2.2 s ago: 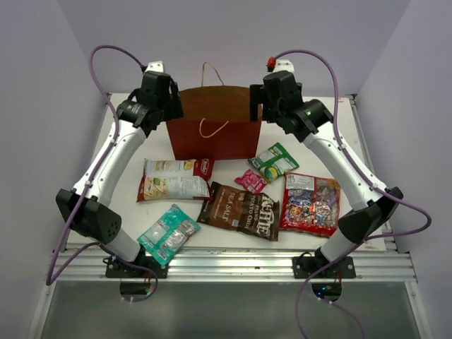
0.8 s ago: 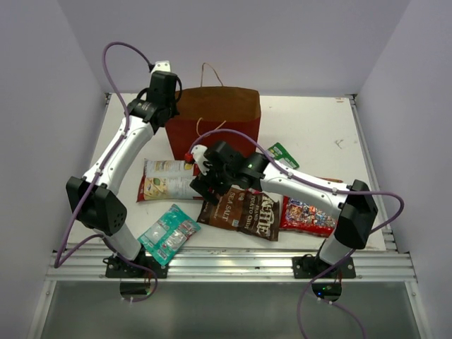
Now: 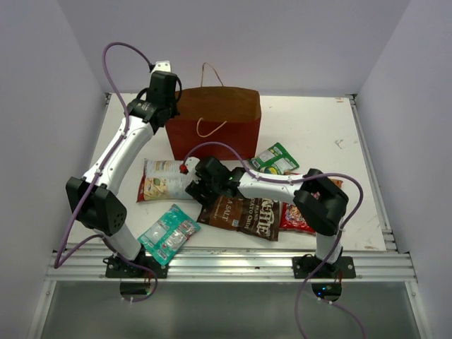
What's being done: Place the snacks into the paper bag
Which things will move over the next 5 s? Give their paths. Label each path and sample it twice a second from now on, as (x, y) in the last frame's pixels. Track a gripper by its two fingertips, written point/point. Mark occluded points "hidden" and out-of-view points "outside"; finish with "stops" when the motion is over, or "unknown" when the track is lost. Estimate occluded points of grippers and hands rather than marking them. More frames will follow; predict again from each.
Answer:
red and white Chuba chips bag: (176, 180) (179, 182) (210, 148) (237, 103) (237, 58) (236, 43) (224, 65) (219, 89) (228, 108) stops
robot's right gripper: (200, 202)/(209, 187) (207, 196)/(208, 196) (219, 131)/(220, 131) (241, 78)/(242, 78) (250, 40)/(250, 40) (250, 23)/(251, 23) (235, 43)/(235, 43) (228, 84)/(229, 83) (242, 96)/(272, 80) (257, 195)/(279, 185) (251, 215)/(271, 207)

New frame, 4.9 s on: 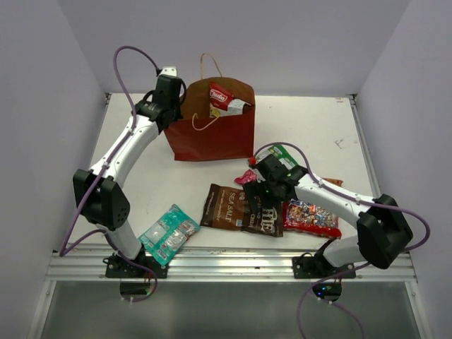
brown Kettle chips bag: (242, 210) (240, 211) (254, 120) (241, 82) (212, 98) (191, 123) stops
large red candy bag: (311, 205) (310, 205) (310, 205) (310, 205) (310, 205) (310, 205) (310, 205) (310, 205) (306, 200) (270, 155) (236, 67)
robot's right gripper: (252, 212)/(272, 204) (262, 216)/(262, 216) (277, 113)/(277, 113) (271, 79)/(271, 78) (237, 74)/(238, 74) (231, 97)/(257, 84) (272, 188)/(297, 182) (279, 212)/(301, 208) (294, 217)/(295, 216) (276, 125)/(276, 125) (251, 53)/(251, 53)

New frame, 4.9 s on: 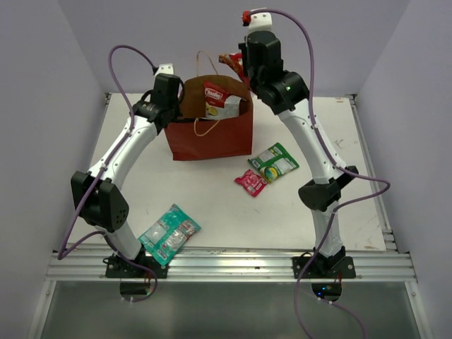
brown Kettle chips bag: (190, 122) (190, 122) (190, 124) (190, 127) (191, 131) stops
large red candy bag: (240, 69) (213, 70) (203, 98) (202, 109) (202, 120) (201, 123) (201, 123) (201, 123) (201, 123) (200, 123) (199, 126)
green snack packet: (273, 162) (273, 162) (273, 162) (273, 162) (273, 162) (273, 162) (273, 162) (270, 143) (252, 98) (209, 101) (210, 112)
robot's right gripper: (253, 56)/(253, 56) (215, 37)/(215, 37) (201, 86)/(201, 86) (205, 98)/(206, 98) (228, 70)/(256, 68) (251, 169)/(274, 164) (256, 169)/(277, 168) (272, 167)/(273, 167) (250, 60)/(251, 60) (200, 113)/(219, 109) (194, 181)/(207, 158)

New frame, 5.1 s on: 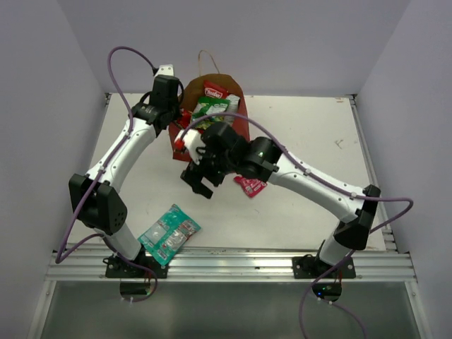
green snack packet: (210, 113) (210, 113) (208, 115) (208, 115) (208, 117) (207, 119) stops
teal snack packet: (169, 234) (169, 234) (167, 234) (176, 221) (204, 113) (201, 104) (203, 111) stops
small pink snack packet: (251, 183) (251, 183) (251, 183) (251, 183) (251, 183) (251, 183) (251, 183) (251, 183) (251, 183) (259, 169) (248, 109)
robot's right gripper: (195, 189)/(206, 166) (187, 222)/(194, 201) (180, 239)/(185, 222) (195, 224)/(195, 222) (223, 114)/(226, 112) (215, 109)/(218, 107) (225, 102)/(251, 84) (235, 185)/(255, 175) (234, 177)/(253, 171) (250, 179)/(252, 179) (263, 74)/(266, 74)

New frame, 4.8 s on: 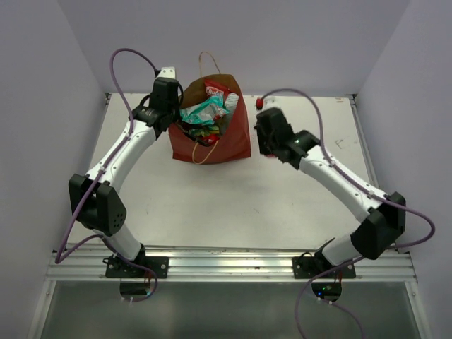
red paper bag: (211, 121) (211, 121) (211, 121) (211, 121) (211, 121) (214, 124) (234, 146) (246, 161) (248, 164) (248, 164) (239, 167)
red and white Chuba chips bag: (221, 107) (221, 107) (221, 107) (221, 106) (220, 106) (219, 111) (239, 133) (257, 152) (261, 157) (261, 157) (253, 156)
brown Kettle chips bag: (191, 136) (191, 136) (191, 136) (191, 136) (191, 136) (194, 147) (205, 170) (218, 183) (222, 185) (223, 185) (217, 188)
large red candy bag: (201, 132) (201, 132) (201, 132) (201, 132) (201, 132) (205, 141) (222, 166) (236, 184) (239, 188) (239, 188) (233, 190)
green snack packet: (206, 123) (206, 123) (206, 124) (206, 125) (206, 126) (208, 135) (225, 157) (239, 172) (242, 175) (242, 176) (235, 178)
teal snack packet: (203, 112) (203, 112) (203, 113) (203, 114) (202, 115) (202, 123) (209, 148) (227, 158) (233, 160) (234, 160) (227, 164)
small pink snack packet: (268, 148) (226, 64) (225, 90) (224, 104) (224, 107) (219, 112) (225, 138) hidden hidden hidden hidden
robot's left gripper: (171, 112)/(171, 112) (171, 112)/(171, 112) (172, 112)/(172, 112) (172, 112)/(172, 112) (171, 112)/(171, 112) (171, 113)/(171, 113) (181, 128)/(181, 128) (181, 152)/(191, 151) (191, 148)/(203, 147) (209, 150)/(209, 150) (196, 151)/(196, 151)
robot's right gripper: (264, 144)/(266, 143) (221, 61)/(223, 61) (202, 92)/(224, 85) (220, 88)/(241, 84) (238, 104)/(241, 103) (245, 108)/(245, 108) (263, 126)/(263, 126) (276, 159)/(276, 158) (274, 160)/(274, 159) stops

